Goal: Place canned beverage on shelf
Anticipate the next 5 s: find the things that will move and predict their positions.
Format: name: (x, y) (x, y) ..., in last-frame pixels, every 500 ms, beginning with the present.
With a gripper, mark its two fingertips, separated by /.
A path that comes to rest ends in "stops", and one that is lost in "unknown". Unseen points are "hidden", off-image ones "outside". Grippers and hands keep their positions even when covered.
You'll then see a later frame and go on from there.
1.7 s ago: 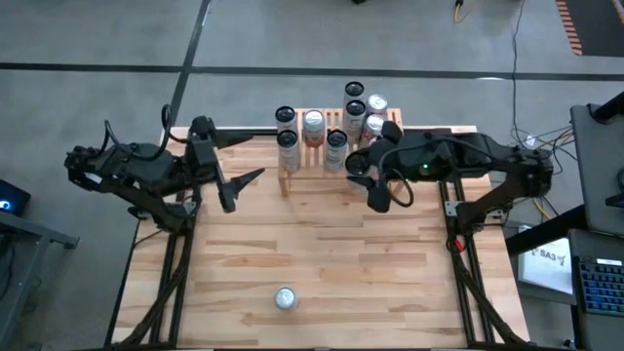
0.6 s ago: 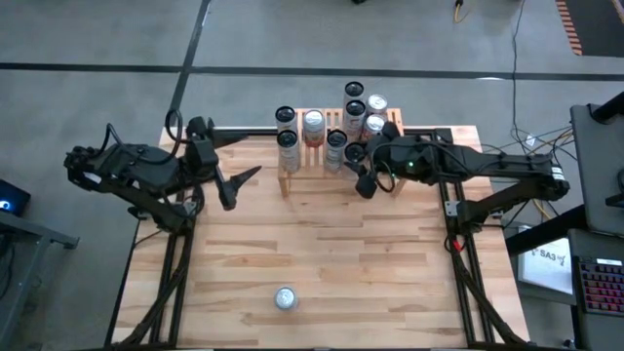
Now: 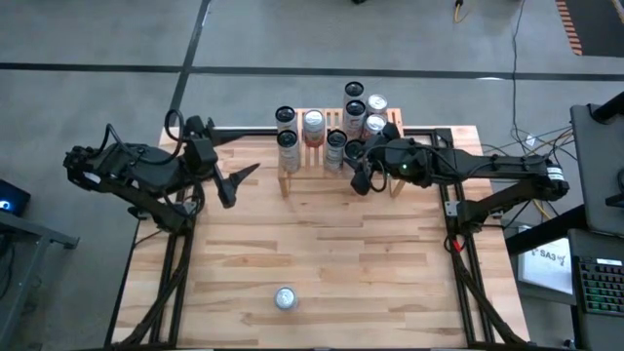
robot's left gripper: (246, 135)/(259, 163) (244, 133)/(259, 160) (243, 131)/(258, 158) (243, 131)/(258, 158) (243, 131)/(258, 158) (246, 133)/(261, 160) (275, 153)/(288, 181) (289, 165)/(298, 193) (276, 164)/(282, 188) (285, 179)/(289, 198) (263, 171)/(263, 173)
robot's right gripper: (344, 157)/(353, 142) (343, 154)/(352, 140) (341, 154)/(352, 138) (341, 152)/(354, 134) (343, 143)/(357, 124) (342, 139)/(352, 122) (343, 155)/(344, 153) (326, 163)/(326, 162) (330, 167)/(331, 167) (351, 165)/(351, 165) (368, 179)/(368, 179)

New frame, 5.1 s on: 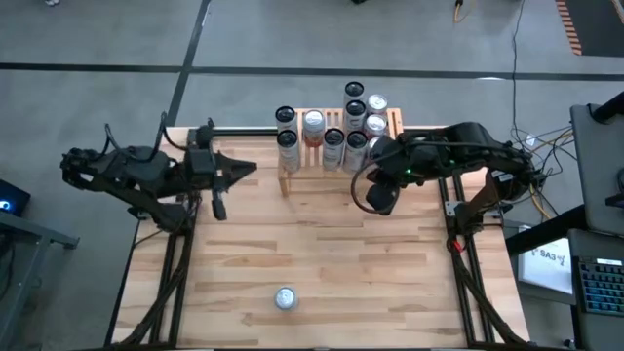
robot's left gripper: (258, 166)/(258, 167) (253, 138)/(253, 138) (256, 118)/(256, 118) (258, 109)/(258, 109) stops
robot's right gripper: (368, 179)/(368, 178) (373, 156)/(374, 156) (373, 120)/(373, 120) (372, 145)/(372, 145) (375, 147)/(375, 147) (365, 152)/(365, 152) (369, 146)/(369, 145) (363, 152)/(363, 152) (367, 143)/(367, 143) (368, 131)/(368, 131) (355, 93)/(355, 93)

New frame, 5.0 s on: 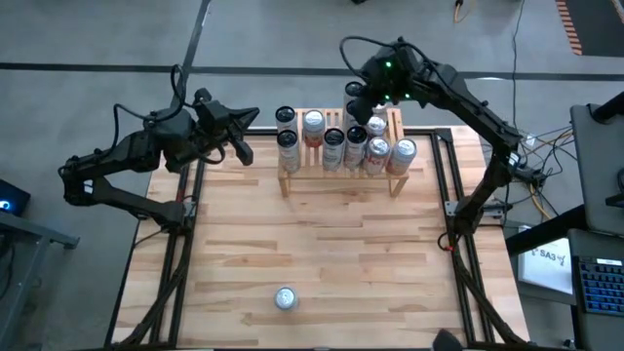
robot's left gripper: (259, 110)/(259, 110) (259, 110)/(259, 110) (259, 110)/(259, 110) (259, 110)/(259, 110) (260, 110)/(260, 110) (267, 120)/(267, 120) (271, 174)/(271, 174) (269, 240)/(269, 240) (276, 274)/(276, 278) (279, 280)/(281, 303) (284, 282)/(285, 312)
robot's right gripper: (355, 93)/(355, 93) (356, 107)/(356, 107) (356, 114)/(356, 114) (351, 113)/(351, 113) (355, 94)/(355, 94) (358, 93)/(358, 92) (336, 155)/(336, 155) (317, 238)/(317, 238) (333, 270)/(333, 270) (358, 294)/(358, 293) (359, 292)/(359, 291)

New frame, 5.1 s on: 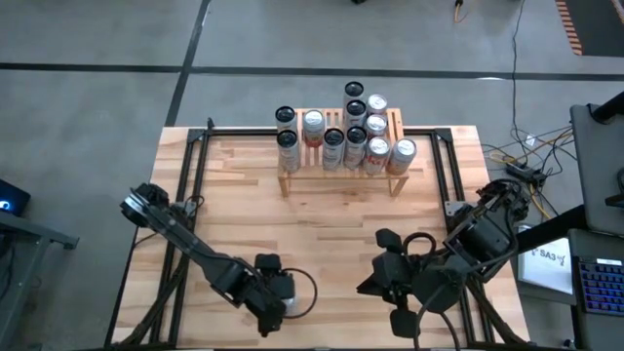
silver and pink can: (286, 298) (286, 298) (284, 292) (280, 267) (288, 238) (294, 215) (292, 212) (293, 208) (294, 207) (295, 206) (301, 202)
robot's left gripper: (284, 282)/(285, 312) (285, 285)/(286, 311) (279, 284)/(282, 304) (273, 249)/(283, 268) (277, 213)/(294, 223) (279, 207)/(296, 216) (277, 203)/(294, 212) (278, 198)/(295, 208) (278, 199)/(295, 207) (278, 199)/(296, 207) (279, 191)/(301, 202)
robot's right gripper: (359, 291)/(359, 291) (357, 287)/(357, 286) (354, 276)/(354, 276) (354, 270)/(354, 270) (352, 242)/(353, 241) (330, 265)/(330, 265) (317, 236)/(317, 236) (311, 222)/(311, 220) (309, 227)/(313, 202) (292, 226)/(297, 197) (291, 215)/(295, 194)

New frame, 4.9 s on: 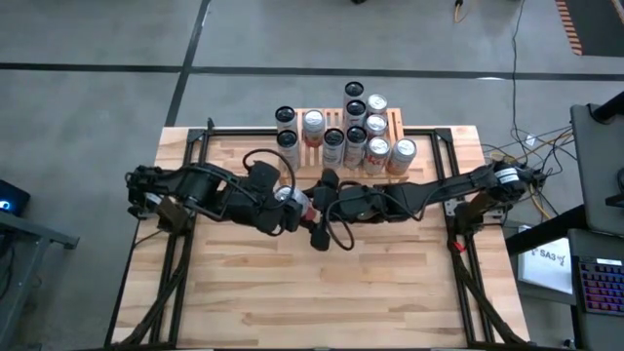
silver and pink can: (295, 205) (325, 193) (344, 185) (346, 192) (346, 198) (344, 199) (342, 203) (328, 197) (312, 188) (309, 189) (311, 176)
robot's left gripper: (279, 195)/(298, 204) (275, 161)/(296, 183) (289, 160)/(301, 195) (306, 182)/(315, 213) (319, 186)/(327, 218) (334, 185)/(348, 216) (340, 186)/(353, 211) (331, 181)/(345, 203) (307, 172)/(321, 191) (306, 175)/(319, 191) (307, 163)/(321, 177)
robot's right gripper: (289, 217)/(294, 196) (318, 205)/(323, 184) (332, 203)/(336, 179) (334, 210)/(338, 186) (333, 213)/(337, 190) (333, 215)/(337, 192) (331, 219)/(336, 196) (333, 219)/(339, 189) (355, 200)/(359, 173) (355, 185)/(362, 157) (346, 157)/(357, 129)

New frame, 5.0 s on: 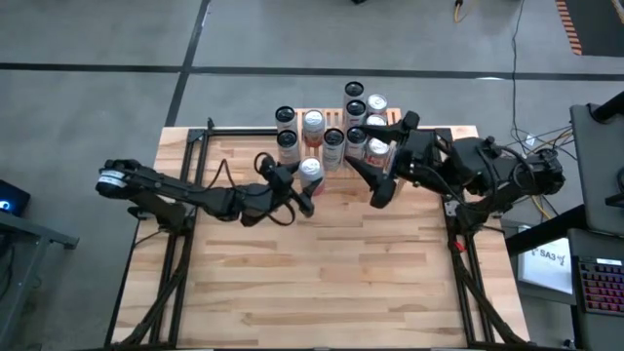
silver and pink can: (311, 176) (308, 165) stops
robot's left gripper: (307, 163)/(321, 177) (302, 152)/(317, 164) (305, 154)/(321, 166) (306, 153)/(322, 164) (305, 150)/(322, 162) (305, 150)/(323, 162) (307, 145)/(326, 159) (308, 142)/(328, 156) (306, 150)/(323, 168) (288, 194)/(289, 195) (305, 194)/(305, 194)
robot's right gripper: (346, 157)/(357, 129) (345, 154)/(357, 127) (345, 153)/(359, 126) (345, 153)/(358, 126) (345, 154)/(358, 126) (332, 163)/(345, 135) (333, 162)/(346, 135) (333, 162)/(346, 135) (342, 160)/(355, 135) (347, 158)/(357, 135) (337, 128)/(338, 127)

